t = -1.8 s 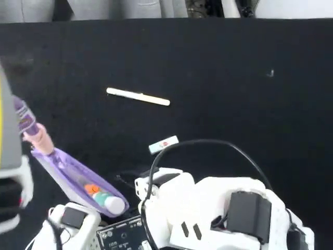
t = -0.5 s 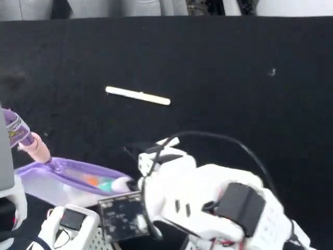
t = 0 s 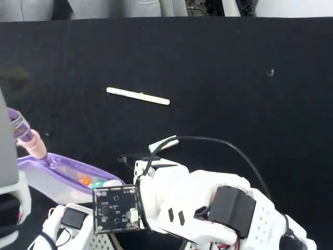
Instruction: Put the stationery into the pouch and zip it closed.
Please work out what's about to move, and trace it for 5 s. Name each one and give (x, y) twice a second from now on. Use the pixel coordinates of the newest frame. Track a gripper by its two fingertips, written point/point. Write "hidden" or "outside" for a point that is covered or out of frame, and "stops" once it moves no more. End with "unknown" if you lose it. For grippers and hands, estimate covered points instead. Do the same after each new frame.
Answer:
purple mesh zipper pouch: (68, 181) (65, 178) (78, 171) (78, 164) (73, 180) (78, 181) (84, 183) (86, 180) (86, 175) (84, 168) (79, 166)
green and white glue stick: (106, 186) (108, 182) (118, 167) (119, 152) (119, 176) (124, 182) (130, 187) (132, 187) (131, 183) (124, 173) (105, 168)
orange capped pen: (82, 187) (84, 183) (86, 181) (84, 178) (89, 182) (92, 184) (95, 187) (96, 186) (95, 183) (91, 185) (88, 184)
beige ballpoint pen: (85, 196) (86, 194) (89, 189) (87, 186) (89, 195) (92, 197) (95, 198) (95, 196) (94, 193) (92, 189) (91, 188)
left gripper: (0, 76)/(0, 73) (0, 70)/(0, 68) (0, 39)/(7, 37) (0, 44)/(4, 42) (0, 107)/(0, 104) (0, 103)/(1, 100) (0, 99)/(2, 96) (0, 97)/(2, 95) (0, 96)/(1, 94) (0, 100)/(3, 98) (0, 108)/(3, 106)
right gripper: (117, 194)/(118, 158) (113, 194)/(120, 159) (114, 190)/(127, 145) (113, 187)/(128, 150) (114, 186)/(125, 148) (124, 190)/(133, 160) (133, 194)/(140, 171) (138, 193)/(144, 176) (142, 190)/(146, 177) (138, 180)/(142, 170) (117, 168)/(125, 147)

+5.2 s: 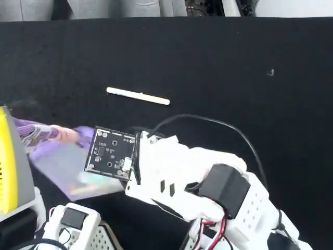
purple mesh zipper pouch: (77, 166) (79, 175) (75, 166) (61, 143) (48, 139) (40, 137) (39, 137) (52, 139) (64, 137) (59, 136) (65, 133)
green and white glue stick: (95, 178) (91, 188) (80, 187) (65, 176) (62, 170) (59, 167) (59, 167) (63, 169) (68, 168) (67, 167) (69, 166)
white eraser in sleeve: (163, 144) (163, 144) (163, 144) (163, 144) hidden hidden hidden hidden (149, 30) (161, 47) (137, 70)
orange capped pen: (87, 185) (93, 189) (90, 183) (78, 166) (72, 157) (68, 152) (67, 152) (73, 155) (81, 154) (78, 154) (82, 152)
beige ballpoint pen: (91, 189) (96, 194) (93, 187) (81, 170) (76, 161) (72, 156) (72, 155) (80, 157) (87, 157) (84, 157) (87, 156)
left gripper: (0, 108)/(4, 106) (0, 112)/(2, 109) (0, 115)/(0, 111) outside outside outside outside (0, 49)/(0, 47) (0, 86)/(0, 83) (0, 103)/(0, 100) (0, 100)/(1, 98)
right gripper: (110, 166)/(124, 130) (137, 170)/(152, 130) (154, 169)/(162, 134) (155, 162)/(150, 137) (155, 158)/(147, 128) (159, 153)/(149, 120) (162, 149)/(157, 133) (147, 98)/(148, 89) (140, 44)/(152, 39) (152, 43)/(169, 37) (128, 65)/(145, 59)

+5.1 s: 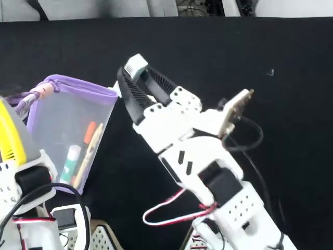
purple mesh zipper pouch: (67, 133) (67, 133) (67, 133) (60, 133) (58, 133) (62, 133) (62, 133) (62, 134) (68, 136) (74, 137) (72, 136)
white eraser in sleeve: (130, 75) (119, 77) (108, 78) (104, 77) (98, 70) (91, 72) (86, 79) (79, 100) (84, 141) (88, 137) (86, 136)
orange capped pen: (83, 152) (83, 152) (83, 152) (80, 151) (79, 151) (82, 152) (81, 152) (80, 156) (83, 159) stops
right gripper: (121, 70)/(138, 64) (111, 71)/(127, 66) (101, 73)/(115, 69) (96, 70)/(110, 67) (91, 64)/(105, 61) (83, 68)/(97, 64) (77, 77)/(91, 72) (69, 90)/(85, 82) (74, 89)/(95, 77) (102, 65)/(124, 57) (110, 71)/(128, 59)

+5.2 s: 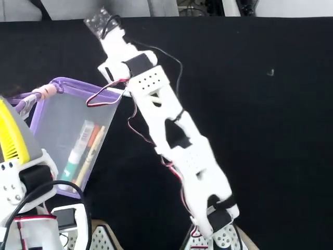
purple mesh zipper pouch: (71, 136) (75, 138) (78, 140) (72, 141) (47, 144) (42, 145) (42, 145) (43, 145) (44, 149) (52, 152) (77, 163)
green and white glue stick: (70, 170) (70, 173) (70, 175) (67, 177) (60, 180) (58, 180) (58, 180) (58, 180) (59, 182) (63, 184) (73, 186)
white eraser in sleeve: (85, 135) (86, 138) (87, 141) (84, 141) (61, 141) (56, 141) (57, 141) (57, 141) (60, 144) (67, 148) (88, 162)
white and cream marker pen: (138, 96) (138, 96) (138, 96) (138, 96) (138, 98) (135, 95) (133, 92) (127, 66) (142, 28) (152, 5) (156, 4)
orange capped pen: (85, 156) (85, 160) (84, 163) (83, 163) (68, 161) (65, 160) (66, 160) (66, 160) (68, 163) (73, 165) (89, 176)
beige ballpoint pen: (89, 158) (89, 162) (89, 165) (87, 164) (73, 161) (70, 160) (71, 160) (71, 160) (73, 162) (78, 166) (92, 179)
left gripper: (0, 98)/(1, 96) (0, 97)/(3, 95) (0, 96)/(5, 94) (0, 100)/(1, 97) (0, 106)/(0, 103) (0, 107)/(0, 104) (0, 107)/(0, 104) (0, 107)/(0, 104) (0, 124)/(0, 121) (0, 139)/(0, 135) (0, 153)/(0, 149)
right gripper: (113, 73)/(130, 60) (121, 88)/(133, 71) (129, 104)/(136, 81) (137, 105)/(144, 81) (144, 103)/(147, 93) (145, 101)/(147, 94) (144, 99)/(146, 92) (140, 76)/(144, 69) (144, 39)/(152, 33) (146, 17)/(159, 10) (149, 13)/(164, 5)

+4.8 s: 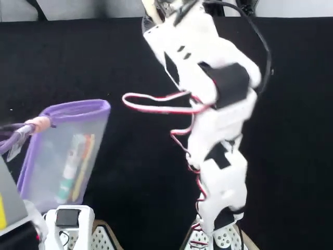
purple mesh zipper pouch: (62, 154) (99, 176) (103, 195) (102, 193) (100, 192) (99, 189) (92, 174) (87, 163) (83, 163) (80, 164) (77, 166)
green and white glue stick: (67, 184) (82, 187) (96, 205) (96, 205) (95, 203) (92, 201) (82, 190) (77, 185) (74, 185) stops
white eraser in sleeve: (76, 150) (107, 180) (117, 209) (117, 208) (114, 206) (112, 202) (102, 185) (97, 177) (95, 178) (94, 180) (93, 181)
white and cream marker pen: (150, 4) (166, 3) (184, 3) (196, 32) (126, 49) (127, 75) (121, 98) (102, 118) (97, 134) (114, 155) (112, 161)
orange capped pen: (80, 167) (103, 190) (120, 206) (118, 205) (116, 203) (113, 201) (102, 189) (93, 186) (92, 186) stops
beige ballpoint pen: (84, 168) (105, 195) (123, 211) (121, 210) (119, 208) (116, 206) (102, 197) (96, 189) (95, 188) (94, 189) (94, 191)
left gripper: (0, 142)/(0, 138) (0, 169)/(0, 166) (0, 159)/(0, 155) (0, 153)/(0, 150) (0, 161)/(0, 157) (0, 142)/(0, 138) (0, 93)/(0, 90) (0, 88)/(0, 85) (0, 97)/(0, 94) (0, 99)/(0, 96) (0, 96)/(0, 93)
right gripper: (145, 17)/(159, 8) (156, 7)/(173, 1) (171, 8)/(190, 2) (181, 49)/(202, 42) (117, 75)/(135, 65) (112, 100)/(132, 90) (102, 118)/(123, 107) (90, 134)/(107, 123) (87, 145)/(103, 133) (80, 147)/(96, 121) (73, 147)/(81, 131)

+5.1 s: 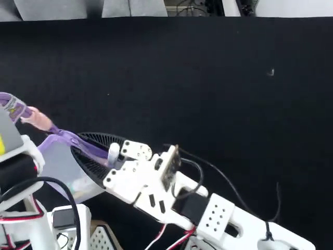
purple mesh zipper pouch: (77, 167) (91, 139) (89, 146) (91, 147) (88, 155) (70, 156) (53, 156) (82, 120) (101, 129) (67, 170) (75, 178)
green and white glue stick: (73, 187) (88, 148) hidden hidden hidden hidden (67, 164) (92, 151) (100, 149) hidden hidden
white eraser in sleeve: (93, 181) hidden hidden hidden hidden hidden (34, 160) (92, 124) (125, 122) hidden hidden
white and cream marker pen: (111, 161) (120, 155) (121, 158) hidden hidden hidden hidden hidden (147, 104) hidden hidden
orange capped pen: (91, 189) (103, 150) hidden hidden hidden hidden (57, 172) hidden (111, 139) hidden hidden
beige ballpoint pen: (94, 192) (105, 154) hidden hidden hidden hidden (55, 171) hidden (116, 138) hidden hidden
left gripper: (0, 95)/(0, 92) (0, 119)/(0, 116) (0, 94)/(0, 91) (0, 81)/(0, 78) outside outside outside (17, 20)/(28, 16) (20, 40)/(28, 37) (0, 99)/(0, 96) (0, 97)/(0, 94)
right gripper: (71, 147)/(78, 134) (81, 132)/(87, 122) (83, 133)/(95, 112) (87, 133)/(99, 112) (101, 142)/(111, 119) (101, 155)/(109, 133) (101, 168)/(106, 146) (116, 139)/(126, 119) (123, 131)/(134, 113) (136, 118)/(149, 101) (136, 118)/(149, 101)

